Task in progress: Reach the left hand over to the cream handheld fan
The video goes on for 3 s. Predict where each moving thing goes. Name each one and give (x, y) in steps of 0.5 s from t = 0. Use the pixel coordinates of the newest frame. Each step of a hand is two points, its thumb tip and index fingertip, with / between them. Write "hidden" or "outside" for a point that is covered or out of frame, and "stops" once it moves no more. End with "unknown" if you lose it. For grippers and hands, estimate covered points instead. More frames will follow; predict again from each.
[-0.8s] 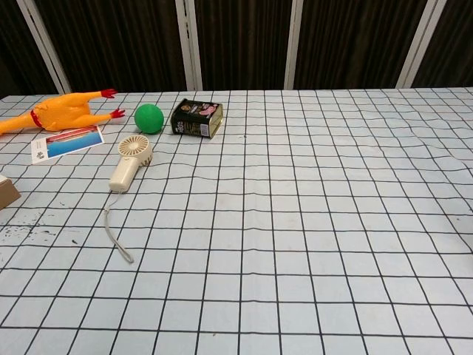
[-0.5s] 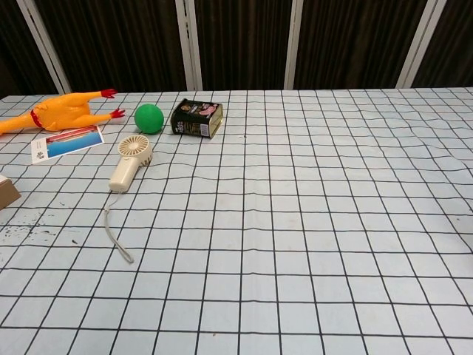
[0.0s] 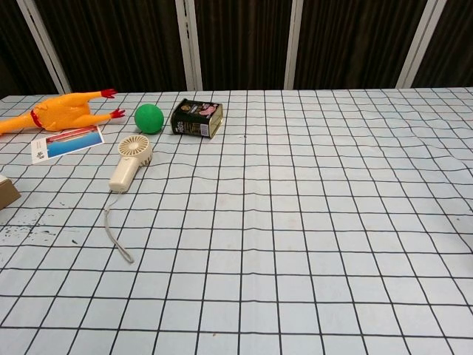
left robot hand: outside (63, 158)/(93, 124) (95, 177)/(121, 147) (98, 182)/(123, 153) (102, 188)/(128, 156) (102, 192)/(127, 159) (103, 189)/(127, 160)

